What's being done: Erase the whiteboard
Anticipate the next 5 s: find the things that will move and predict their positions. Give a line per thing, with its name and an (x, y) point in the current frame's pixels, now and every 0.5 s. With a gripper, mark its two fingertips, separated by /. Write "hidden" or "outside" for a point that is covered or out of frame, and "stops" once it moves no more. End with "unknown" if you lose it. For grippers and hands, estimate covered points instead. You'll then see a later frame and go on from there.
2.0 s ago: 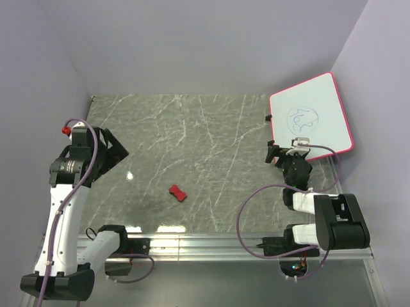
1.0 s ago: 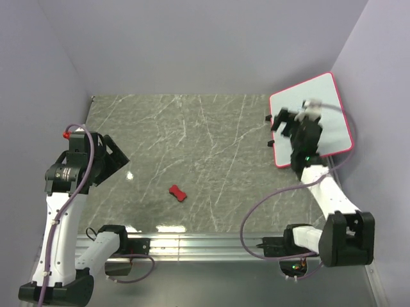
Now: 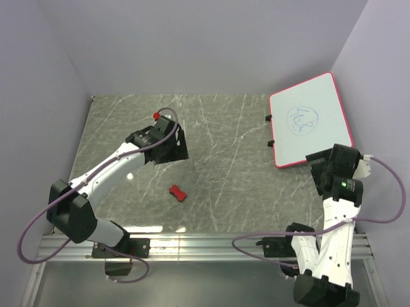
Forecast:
red bone-shaped eraser: (177, 193) (177, 193) (177, 193) (182, 187) (205, 154) (219, 125) (220, 125) (236, 116) (244, 121) (251, 125) (277, 127)
red-framed whiteboard: (307, 121) (307, 121) (307, 121) (307, 121) (307, 121) (307, 121) (308, 120) (307, 119) (302, 124) (297, 130) (288, 136)
robot's left gripper: (167, 160)/(186, 157) (167, 188)/(186, 182) (170, 198)/(188, 192) (176, 194)/(181, 192) (196, 167)/(197, 167) (220, 127)/(222, 127) (216, 126)/(217, 126) (241, 113)/(242, 113) (257, 125)/(258, 125) (253, 127)/(254, 127) (278, 127)/(279, 127)
robot's right gripper: (311, 159)/(318, 182) (305, 163)/(312, 184) (304, 157)/(312, 177) (301, 157)/(309, 177) (325, 145)/(329, 167) (353, 138)/(351, 158) (339, 131)/(339, 149) (332, 134)/(332, 135) (320, 141)/(321, 141) (289, 163)/(289, 164) (280, 172)/(280, 173)

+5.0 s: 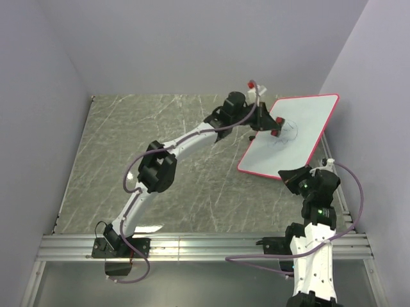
red bone-shaped eraser: (277, 127) (289, 147) (274, 143) (287, 166) (275, 150) (259, 147) (276, 168) (255, 161) (251, 157) (262, 159) (267, 151)
red-framed whiteboard: (288, 136) (287, 137) (283, 146) (282, 147) (280, 150) (278, 156) (278, 156) (278, 155) (277, 158) (277, 159) (276, 162)
robot's left gripper: (278, 127)/(279, 127) (290, 147)/(291, 148) (274, 145)/(275, 145) (290, 170)/(290, 171) (275, 150)/(276, 151) (260, 148)/(261, 149) (278, 167)/(278, 168) (257, 164)/(258, 165) (252, 158)/(252, 158) (269, 169)/(270, 170) (279, 155)/(280, 156)
robot's right gripper: (280, 172)/(280, 173) (278, 173)/(278, 174) (276, 183)/(277, 183) (276, 185)/(276, 185) (277, 189)/(277, 189) (277, 196)/(278, 196) (276, 195)/(277, 195) (276, 193)/(276, 193) (274, 197)/(274, 197) (274, 197)/(274, 197) (271, 201)/(272, 201)

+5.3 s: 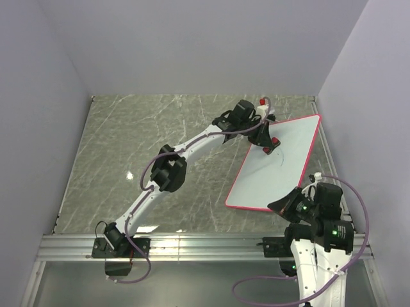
red bone-shaped eraser: (271, 146) (261, 148) (277, 150) (289, 170) (261, 161) (247, 157) (223, 131) (200, 132) (190, 135) (187, 135) (185, 139)
red-framed whiteboard: (275, 164) (274, 168) (274, 168) (274, 169) (274, 169) (274, 166) (280, 158) (284, 142) (286, 128) (287, 118) (287, 118)
robot's left gripper: (272, 147)/(273, 148) (262, 150)/(263, 150) (276, 151)/(277, 152) (297, 182)/(297, 183) (262, 158)/(263, 158) (247, 157)/(248, 157) (232, 128)/(233, 128) (196, 140)/(197, 140) (190, 134)/(192, 133) (188, 135)/(189, 134) (185, 139)/(187, 139)
robot's right gripper: (269, 206)/(270, 206) (269, 211)/(269, 211) (269, 212)/(269, 212) (269, 214)/(269, 215) (269, 214)/(269, 214) (270, 212)/(270, 212) (275, 196)/(275, 197) (291, 173)/(291, 174) (297, 145)/(298, 145) (297, 135)/(298, 136) (295, 136)/(295, 137)

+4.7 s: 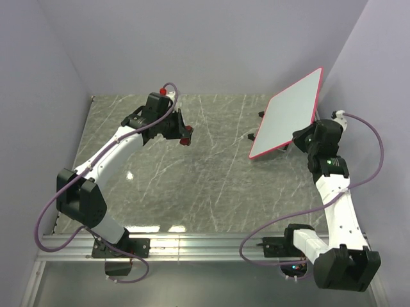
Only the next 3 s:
red bone-shaped eraser: (186, 136) (185, 141) (186, 143) (191, 140) (201, 143) (208, 145) (208, 145)
red-framed whiteboard: (288, 115) (287, 120) (287, 125) stops
robot's left gripper: (187, 135)/(188, 135) (185, 140)/(186, 140) (186, 142)/(188, 142) (191, 140)/(192, 140) (188, 139)/(207, 138) (174, 115)/(196, 113) (149, 119)/(173, 116)
robot's right gripper: (296, 133)/(296, 133) (291, 140)/(294, 143) (283, 145)/(295, 156) (294, 137)/(312, 152) (303, 145)/(323, 161) (295, 140)/(315, 154) (290, 129)/(308, 142)

